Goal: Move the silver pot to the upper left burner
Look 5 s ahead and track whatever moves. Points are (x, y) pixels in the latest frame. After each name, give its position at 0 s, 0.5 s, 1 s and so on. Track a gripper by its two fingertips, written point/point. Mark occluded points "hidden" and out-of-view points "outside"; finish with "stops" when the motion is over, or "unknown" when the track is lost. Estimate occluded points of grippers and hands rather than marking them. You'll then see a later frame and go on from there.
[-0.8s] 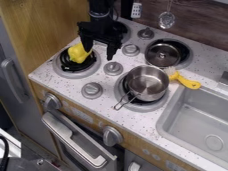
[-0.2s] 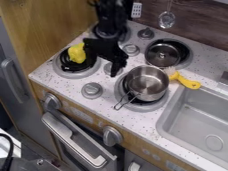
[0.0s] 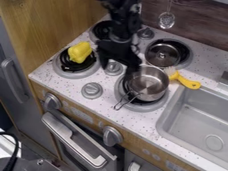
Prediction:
silver pot with wire handle: (146, 84) (146, 84) (146, 84) (146, 84) (138, 86) (127, 52) (116, 31) (108, 29) (110, 25) (111, 24) (108, 27)
black robot gripper: (104, 69)/(127, 80) (143, 74)/(167, 87) (151, 84)/(173, 96) (147, 92)/(165, 103) (151, 99)/(155, 103) (140, 64)/(144, 67) (129, 41)/(133, 45) (120, 38)/(123, 41) (122, 35)/(124, 37) (122, 34)/(125, 36) (119, 33)/(124, 38)

